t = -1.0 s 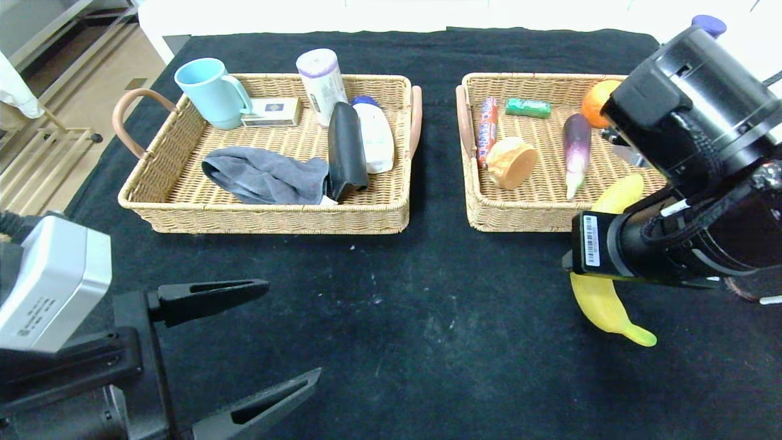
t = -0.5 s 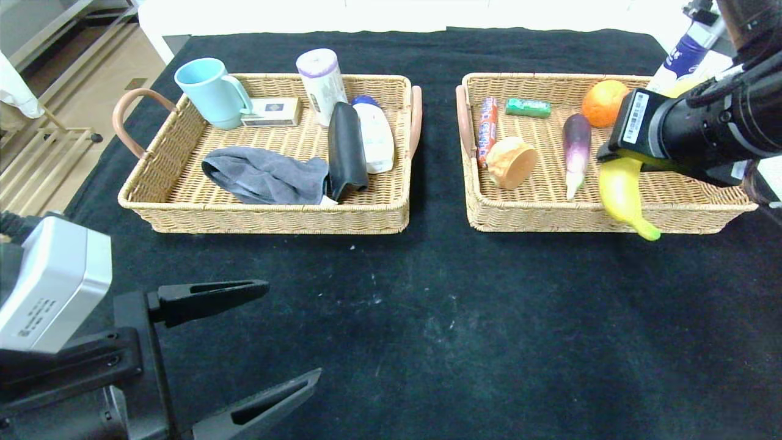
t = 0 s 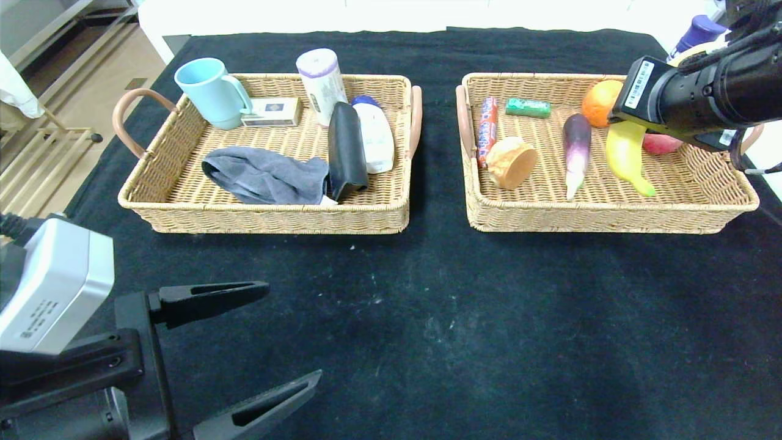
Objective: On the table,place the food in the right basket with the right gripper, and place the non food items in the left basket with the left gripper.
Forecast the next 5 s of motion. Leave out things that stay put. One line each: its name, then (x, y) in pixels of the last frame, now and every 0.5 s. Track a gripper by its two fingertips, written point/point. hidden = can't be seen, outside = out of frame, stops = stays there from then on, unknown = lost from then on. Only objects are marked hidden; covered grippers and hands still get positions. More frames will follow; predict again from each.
yellow banana: (640, 122) (633, 126) (606, 161) stops
purple and white eggplant: (575, 152) (575, 152) (570, 143) (558, 143) stops
robot's left gripper: (271, 292)/(321, 381) (272, 293)/(321, 382) (272, 294)/(322, 383) (272, 294)/(321, 384) (266, 294)/(316, 385) (173, 271)/(241, 341) (14, 335)/(94, 419) outside stops
robot's right gripper: (608, 121)/(635, 132) (601, 126)/(626, 134) (588, 130)/(632, 145) (579, 133)/(638, 152) (590, 167)/(659, 180) (680, 236)/(744, 231) outside outside stops

